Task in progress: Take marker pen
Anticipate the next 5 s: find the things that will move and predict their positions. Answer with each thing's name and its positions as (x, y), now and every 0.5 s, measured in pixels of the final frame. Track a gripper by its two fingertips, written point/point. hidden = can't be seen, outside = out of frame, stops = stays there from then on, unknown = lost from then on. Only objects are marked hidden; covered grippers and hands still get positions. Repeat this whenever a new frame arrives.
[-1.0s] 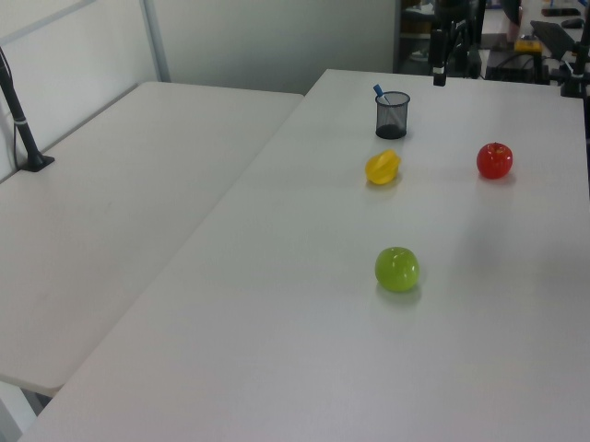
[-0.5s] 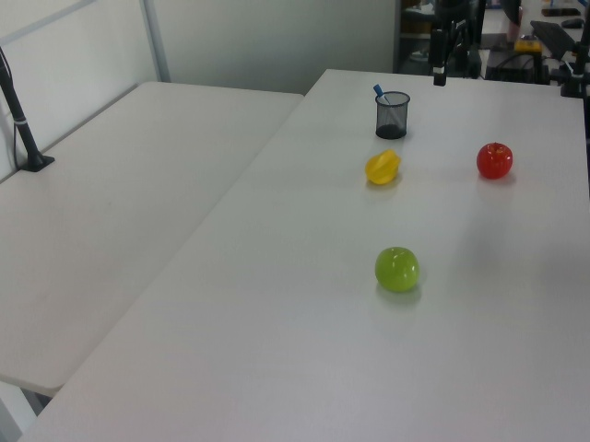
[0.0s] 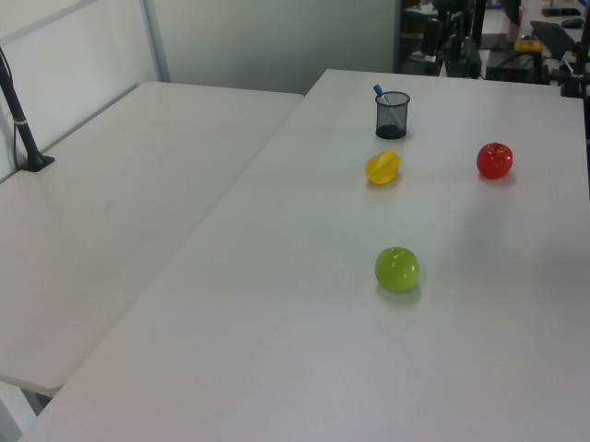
blue and white marker pen: (389, 109) (389, 109) (389, 109) (389, 109) (389, 109) (389, 109) (389, 110) (390, 110) (390, 109) (391, 109) (388, 96)
gripper: (450, 59)/(429, 71) (419, 55)/(394, 62) (411, 55)/(387, 62) (404, 61)/(380, 68) (399, 73)/(380, 82) (394, 79)/(378, 87) (390, 83)/(375, 90) (387, 85)/(376, 91) (384, 85)/(377, 89) (382, 85)/(378, 88) (379, 74)/(376, 76)

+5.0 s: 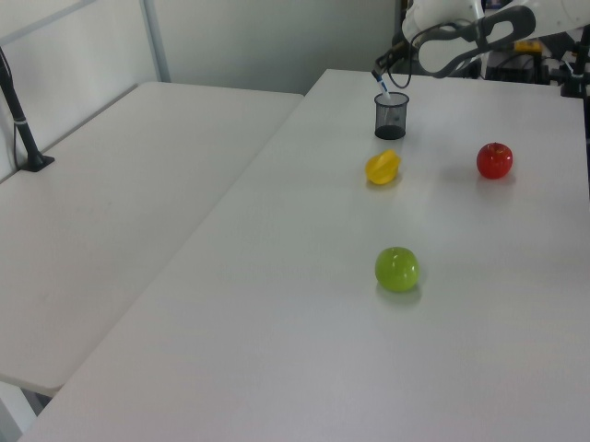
blue and white marker pen: (388, 96) (384, 56) (383, 76) (421, 108) (450, 135) (463, 166) (465, 196) (458, 215) (455, 223) (455, 227) (454, 234)
gripper: (379, 74)/(376, 76) (378, 28)/(374, 30) (372, 49)/(368, 50) (397, 86)/(394, 88) (423, 125)/(421, 126) (432, 158)/(430, 160) (433, 188)/(432, 191) (427, 208)/(426, 211) (423, 217)/(423, 220) (425, 214)/(422, 222) (425, 204)/(419, 220)

